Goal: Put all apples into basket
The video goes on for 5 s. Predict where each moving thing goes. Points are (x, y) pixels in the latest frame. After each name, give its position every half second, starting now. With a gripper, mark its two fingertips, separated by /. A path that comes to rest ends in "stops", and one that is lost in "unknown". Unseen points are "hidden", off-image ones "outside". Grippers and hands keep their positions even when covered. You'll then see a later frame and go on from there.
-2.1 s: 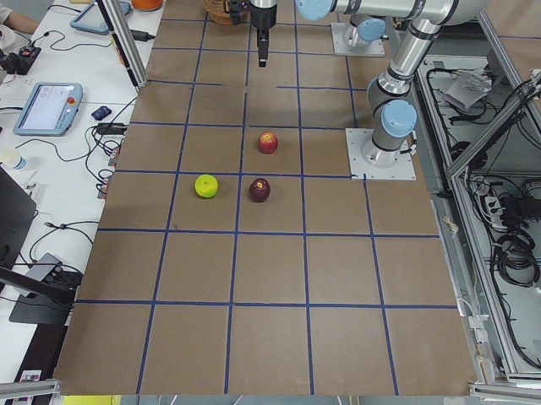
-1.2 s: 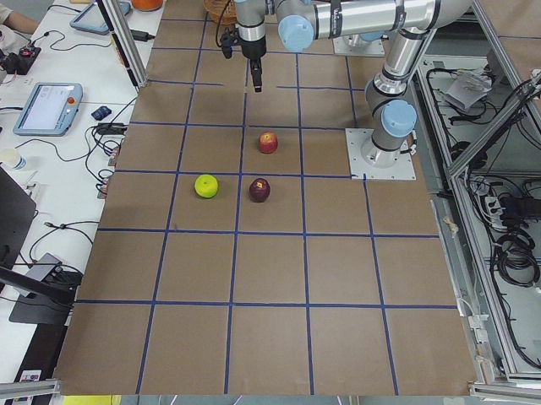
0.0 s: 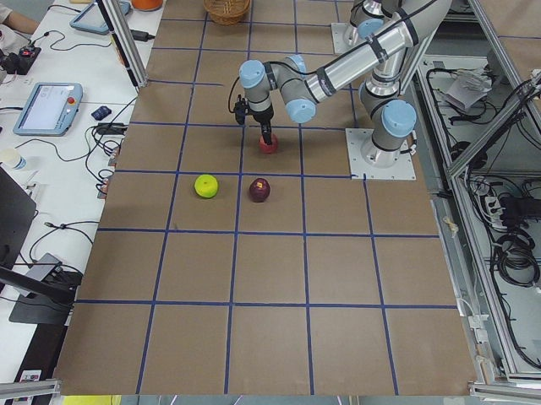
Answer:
red-yellow apple: (268, 143) (263, 132) (257, 122) (251, 105) (243, 81) (238, 80) stops
robot's left gripper: (270, 144)/(268, 126) (272, 152)/(270, 135) (266, 144)/(264, 130) (253, 100)/(249, 87) (247, 85)/(243, 73) (239, 87)/(236, 71) (225, 89)/(223, 72) (236, 121)/(236, 104) (257, 171)/(256, 151) (264, 190)/(264, 170) (261, 197)/(262, 177)
robot's right gripper: outside outside outside outside outside outside (255, 5)/outside (241, 24)/(244, 13) (239, 48)/(243, 37) (238, 65)/(242, 54) (233, 79)/(237, 68)

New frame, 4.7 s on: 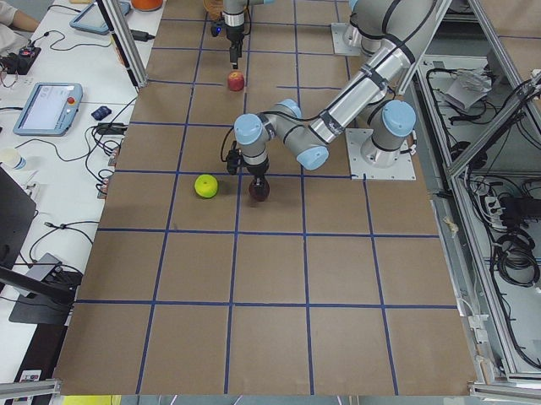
red-yellow apple: (236, 82) (236, 82) (234, 68) (231, 47) (228, 25) hidden hidden hidden hidden hidden hidden
dark red apple: (260, 190) (259, 187) (257, 167) (253, 135) (250, 103) (244, 85) (235, 81) (229, 90) stops
robot's left gripper: (263, 194)/(263, 174) (260, 196)/(262, 178) (255, 167)/(258, 151) (250, 132)/(251, 116) (252, 102)/(251, 87) (245, 86)/(243, 72) (240, 86)/(238, 72) (227, 71)/(224, 53) (213, 105)/(213, 83) (199, 165)/(206, 144) (195, 193)/(204, 173)
robot's right gripper: (236, 71)/(240, 60) (234, 82)/(238, 71) (234, 86)/(238, 74) (232, 81)/(235, 72) (224, 37)/(228, 29) outside outside outside outside outside (224, 7)/outside

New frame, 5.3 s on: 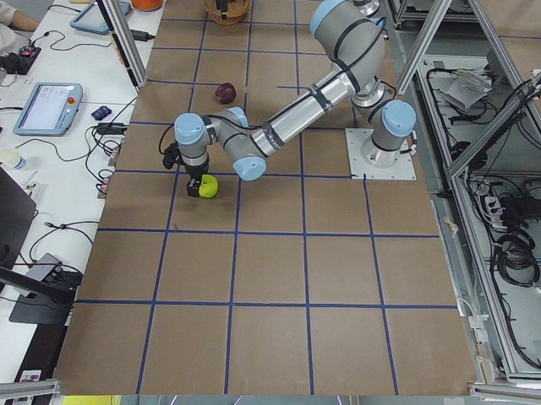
green apple: (206, 186) (207, 186) (207, 186) (207, 187) (206, 187) (206, 188) (215, 156) (229, 114) (239, 82) stops
robot's left gripper: (198, 196)/(205, 175) (206, 198)/(209, 177) (204, 198)/(208, 177) (205, 198)/(209, 177) (207, 194)/(211, 173) (207, 198)/(211, 178) (209, 184)/(213, 165) (229, 125)/(230, 108) (242, 86)/(240, 73) (244, 88)/(242, 75) (233, 77)/(233, 62)
robot's right gripper: (224, 25)/(220, 15) (224, 57)/(218, 47) (227, 77)/(221, 68) (227, 91)/(223, 82) (227, 98)/(223, 90) (226, 96)/(222, 88) (214, 60)/(213, 53) (209, 16)/(212, 8) outside outside outside

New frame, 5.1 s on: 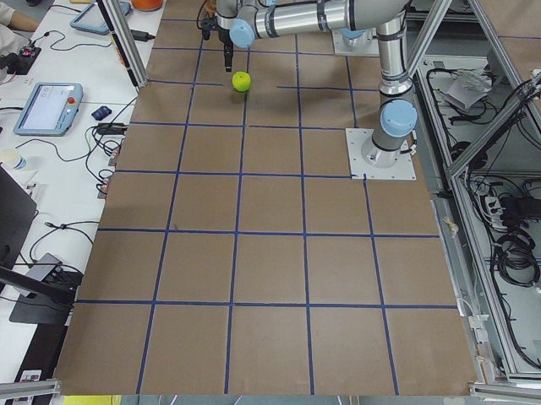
robot's left gripper: (229, 72)/(229, 57) (236, 60)/(236, 44) (254, 59)/(253, 42) (260, 62)/(260, 44) (255, 64)/(256, 47) stops
robot's right gripper: outside (223, 3)/outside (222, 4)/outside outside (223, 3)/outside (220, 38)/(225, 28) (223, 68)/(229, 57) (234, 82)/(238, 70) (238, 85)/(243, 73) stops

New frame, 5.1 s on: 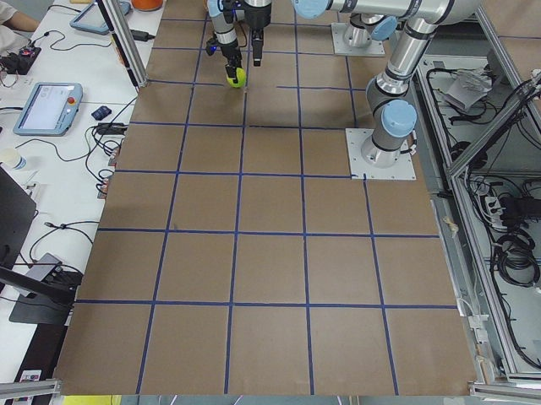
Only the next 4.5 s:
robot's right gripper: (237, 84)/(241, 74) (222, 53)/(228, 44) (219, 17)/(223, 8) (225, 2)/outside (228, 7)/outside (229, 10)/(231, 0) outside outside outside outside

